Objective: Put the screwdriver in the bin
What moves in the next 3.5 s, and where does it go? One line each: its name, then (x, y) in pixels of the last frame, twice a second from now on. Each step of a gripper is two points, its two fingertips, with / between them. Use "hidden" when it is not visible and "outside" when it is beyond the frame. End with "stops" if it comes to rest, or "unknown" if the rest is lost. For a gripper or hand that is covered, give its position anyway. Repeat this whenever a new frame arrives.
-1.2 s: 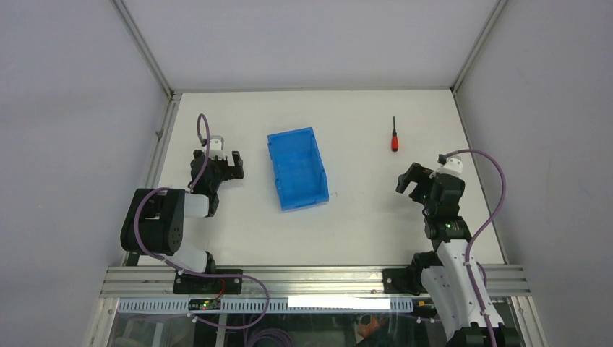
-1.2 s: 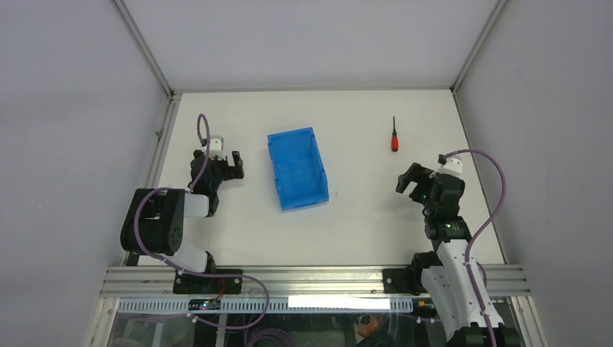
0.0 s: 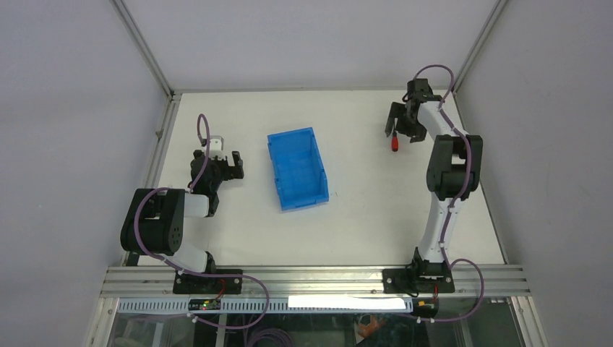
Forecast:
red-handled screwdriver: (395, 136) (395, 131) (373, 119) (324, 129) (295, 165) (296, 175) stops
robot's right gripper: (389, 135)/(410, 140) (395, 141)/(396, 141) (387, 127)/(389, 127) (313, 128)/(316, 127) (296, 172)/(299, 170) (294, 183)/(302, 181) (287, 155)/(313, 146) (400, 134)/(430, 140)

